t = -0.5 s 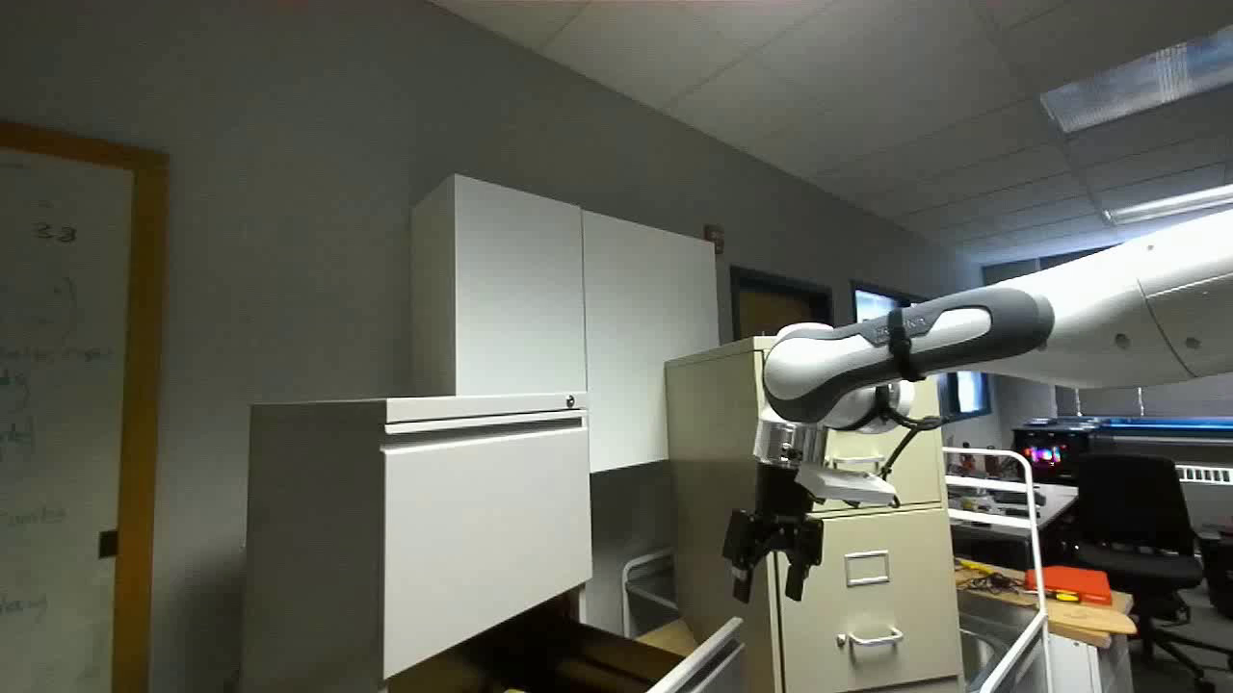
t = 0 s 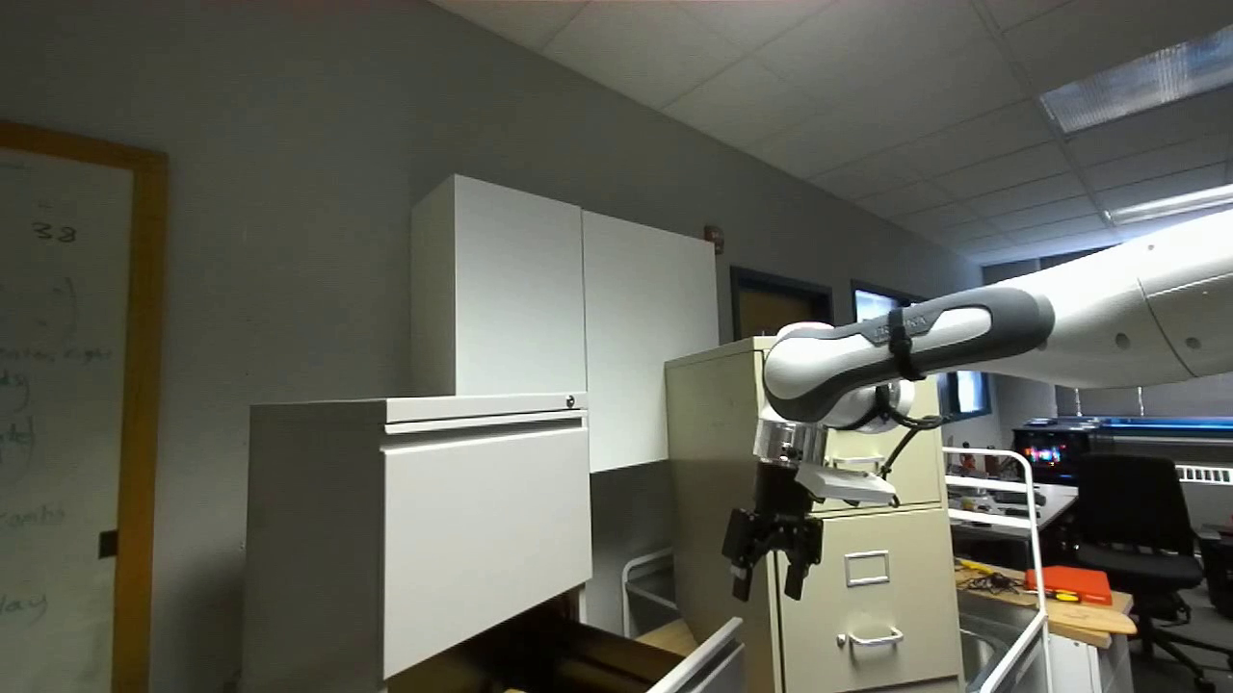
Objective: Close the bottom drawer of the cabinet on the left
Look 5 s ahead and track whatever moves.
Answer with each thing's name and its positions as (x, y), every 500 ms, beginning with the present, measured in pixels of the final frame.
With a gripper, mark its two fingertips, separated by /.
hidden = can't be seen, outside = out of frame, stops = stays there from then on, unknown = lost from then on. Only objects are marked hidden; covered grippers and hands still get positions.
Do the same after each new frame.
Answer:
gray cabinet drawer: (597, 666) (597, 666) (597, 666) (597, 666) (592, 665) (579, 664) (566, 662) stops
gripper: (792, 598)/(743, 599) (794, 602)/(745, 603) (806, 646)/(763, 651) outside (735, 674)/(735, 674) (694, 655)/(694, 655) (648, 646)/(647, 646) (614, 641)/(614, 641) (668, 568)/(667, 568) (707, 601)/(706, 601) outside

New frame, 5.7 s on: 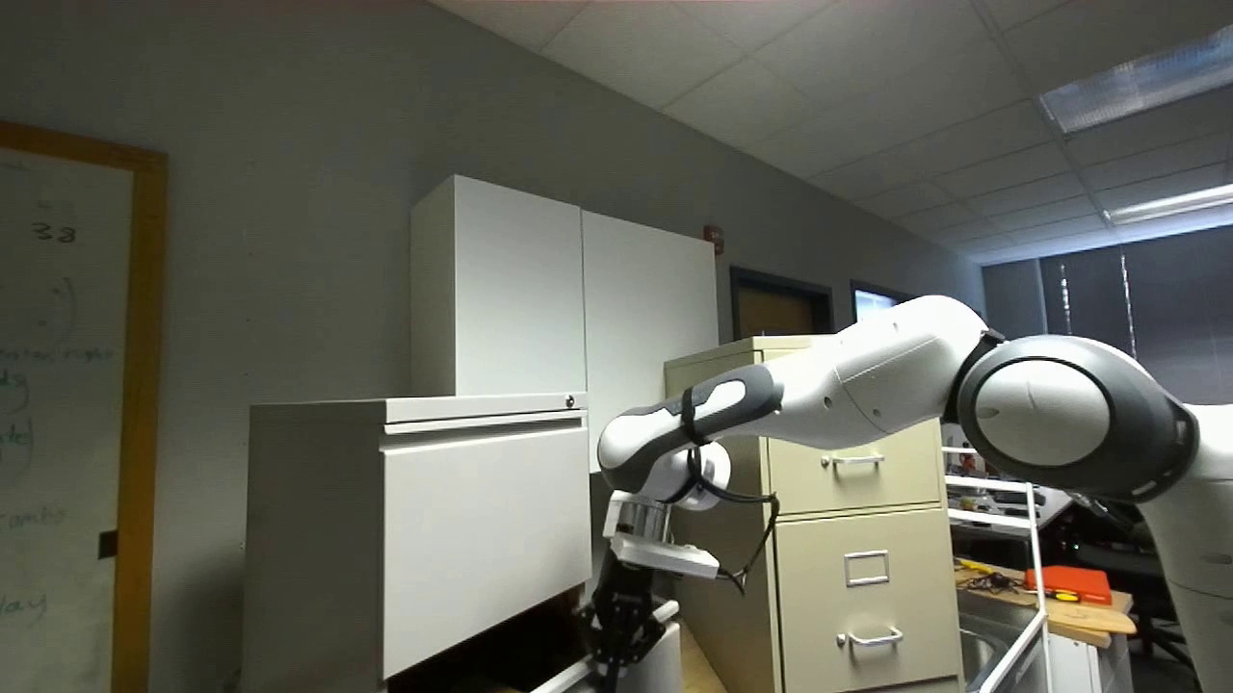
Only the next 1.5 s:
gray cabinet drawer: (559, 660) (546, 657) (532, 655) (525, 654)
gripper: outside outside (520, 664)/(519, 664) (501, 653)/(501, 653)

